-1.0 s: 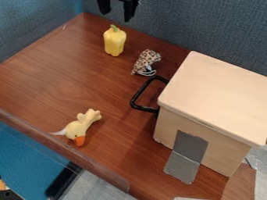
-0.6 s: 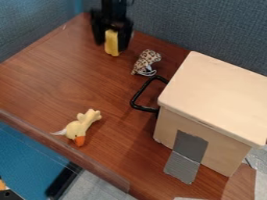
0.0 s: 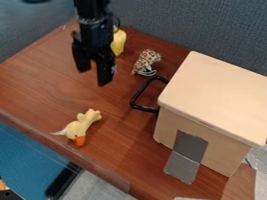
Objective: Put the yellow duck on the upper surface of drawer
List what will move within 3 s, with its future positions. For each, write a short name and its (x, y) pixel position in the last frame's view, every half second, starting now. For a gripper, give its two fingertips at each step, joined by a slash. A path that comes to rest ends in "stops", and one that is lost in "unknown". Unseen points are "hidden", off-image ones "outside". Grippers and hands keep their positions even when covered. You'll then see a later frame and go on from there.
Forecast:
yellow plush duck: (81, 127) (84, 125) (97, 114) (111, 104) (125, 94) (171, 87) (199, 82)
black robot gripper: (83, 71)/(103, 86) (80, 104)/(97, 121) (96, 97)/(109, 108) (111, 91)/(121, 95) (127, 84)/(132, 81) (174, 77)/(179, 74) (202, 72)/(207, 70)

